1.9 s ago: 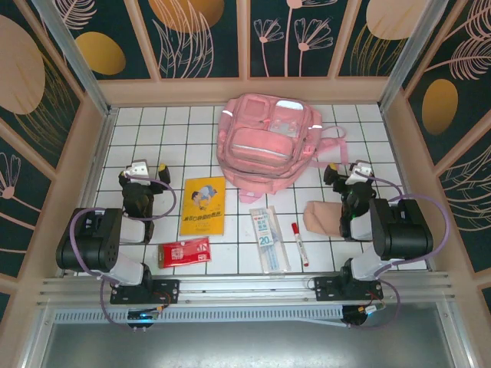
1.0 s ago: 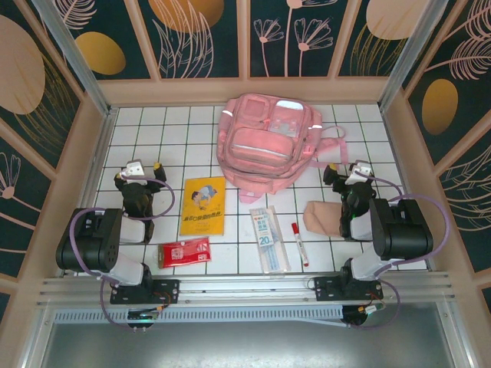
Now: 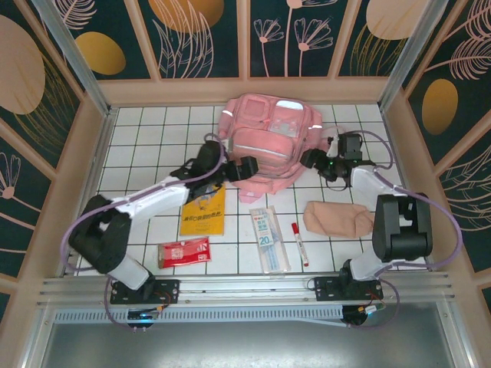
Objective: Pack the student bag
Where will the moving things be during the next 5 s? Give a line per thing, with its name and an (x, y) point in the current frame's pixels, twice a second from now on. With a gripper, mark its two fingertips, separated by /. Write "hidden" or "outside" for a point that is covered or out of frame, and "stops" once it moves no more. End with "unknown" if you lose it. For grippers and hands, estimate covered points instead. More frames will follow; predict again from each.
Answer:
pink backpack: (269, 143) (269, 143) (269, 143) (269, 143) (269, 143) (269, 143) (270, 143) (273, 142) (277, 142) (282, 142) (286, 146)
robot's left gripper: (232, 169)/(254, 164) (234, 181)/(255, 174) (235, 180)/(244, 178) (238, 178)/(238, 178) (239, 175)/(239, 175) (242, 173)/(242, 173) (234, 155)/(252, 154) (229, 159)/(254, 155) (237, 144)/(237, 144) (246, 136)/(246, 136) (248, 136)/(260, 134)
robot's right gripper: (302, 160)/(316, 169) (311, 153)/(322, 154) (309, 154)/(316, 150) (313, 156)/(313, 155) (312, 167)/(318, 161) (313, 158)/(313, 158) (313, 164)/(315, 161) (310, 159)/(315, 155) (311, 164)/(311, 164) (295, 176)/(295, 176) (277, 190)/(279, 185)

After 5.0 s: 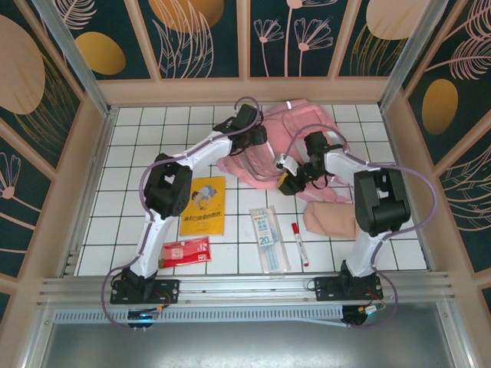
robot's left gripper: (248, 136)/(260, 135) (240, 162)/(255, 160) (260, 180)/(272, 183) (265, 185)/(277, 188) (269, 181)/(273, 182) (267, 184)/(267, 184) (268, 179)/(274, 186) (272, 173)/(276, 177) (265, 171)/(265, 171) (248, 169)/(248, 169) (250, 174)/(250, 174)
robot's right gripper: (277, 190)/(279, 185) (286, 187)/(288, 176) (286, 181)/(286, 181) (283, 179)/(283, 179) (282, 178)/(282, 178) (284, 178)/(284, 178) (284, 178)/(284, 178) (282, 178)/(282, 178) (283, 177)/(283, 177) (281, 184)/(282, 174) (263, 184)/(263, 181)

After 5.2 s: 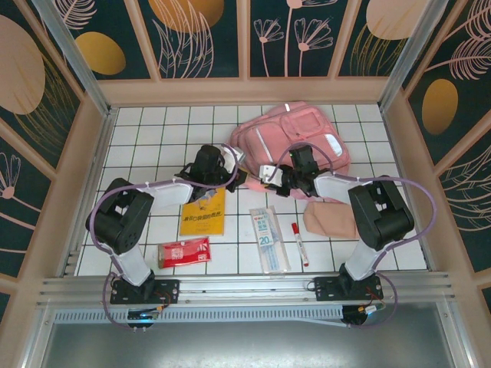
robot's left gripper: (246, 173)/(246, 173) (232, 164)/(232, 164) (244, 152)/(254, 158) (250, 163)/(262, 167) (253, 165)/(264, 169) (256, 167)/(261, 169) (263, 169)/(263, 169) (255, 166)/(264, 170) (259, 169)/(262, 171) (249, 156)/(249, 156) (257, 161)/(266, 165)
robot's right gripper: (264, 183)/(264, 183) (275, 184)/(275, 180) (267, 184)/(269, 172) (280, 179)/(287, 167) (272, 193)/(276, 181) (273, 190)/(274, 187) (272, 192)/(274, 186) (270, 194)/(273, 183) (273, 191)/(273, 189) (275, 190)/(275, 189) (277, 190)/(281, 178)

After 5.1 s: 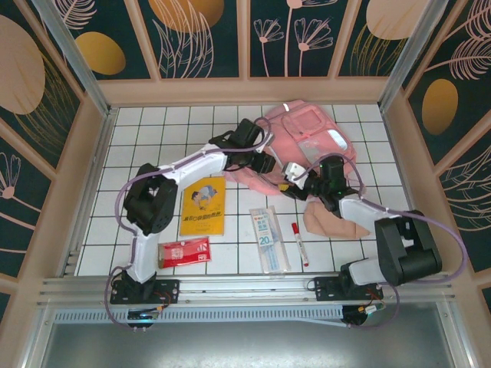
robot's left gripper: (260, 160)/(270, 164) (255, 167)/(264, 170) (260, 173)/(267, 176) (262, 174)/(263, 174) (262, 163)/(262, 163) (248, 158)/(254, 159) (254, 173)/(264, 173) (254, 173)/(261, 173) (260, 172)/(260, 172) (249, 163)/(249, 163) (256, 157)/(263, 159)
robot's right gripper: (279, 185)/(284, 173) (279, 187)/(284, 175) (279, 193)/(283, 181) (277, 197)/(280, 185) (272, 194)/(275, 186) (273, 192)/(275, 188) (276, 186)/(280, 175) (275, 193)/(280, 180) (278, 192)/(279, 188) (279, 190)/(280, 189) (280, 187)/(283, 179)

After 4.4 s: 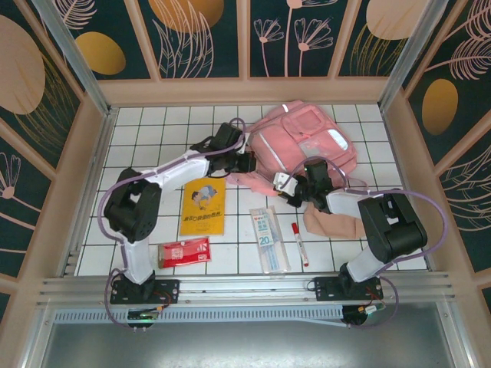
robot's left gripper: (253, 165)/(253, 165) (245, 156)/(250, 156) (264, 166)/(272, 170) (265, 173)/(265, 173) (267, 168)/(267, 168) (254, 165)/(263, 167) (261, 169)/(272, 171) (259, 172)/(263, 173) (261, 169)/(261, 169) (257, 167)/(257, 167) (235, 155)/(235, 155)
robot's right gripper: (278, 190)/(278, 189) (281, 188)/(282, 184) (291, 171)/(298, 161) (290, 171)/(296, 162) (274, 190)/(279, 177) (275, 193)/(279, 183) (288, 172)/(296, 161) (286, 173)/(293, 162) (279, 181)/(285, 168) (272, 184)/(275, 177) (280, 183)/(280, 182)

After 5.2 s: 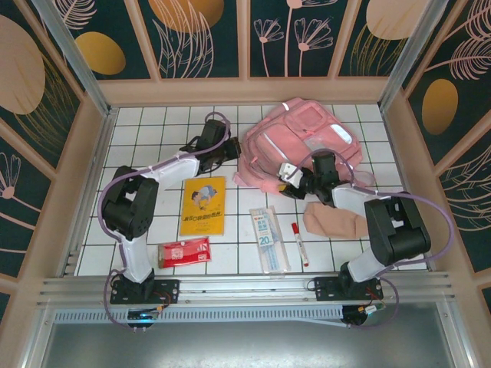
robot's left gripper: (237, 148)/(237, 148) (251, 150)/(262, 150) (245, 159)/(258, 162) (248, 159)/(249, 159) (245, 158)/(245, 158) (244, 158)/(244, 158) (240, 161)/(241, 161) (235, 159)/(235, 159) (238, 158)/(238, 158) stops
robot's right gripper: (279, 187)/(282, 177) (271, 172)/(277, 160) (274, 173)/(281, 162) (269, 186)/(273, 175) (273, 184)/(273, 183) (276, 183)/(276, 182) (278, 186)/(279, 185) (279, 188)/(279, 187) (259, 181)/(264, 166) (248, 179)/(250, 173) (253, 174)/(253, 174)

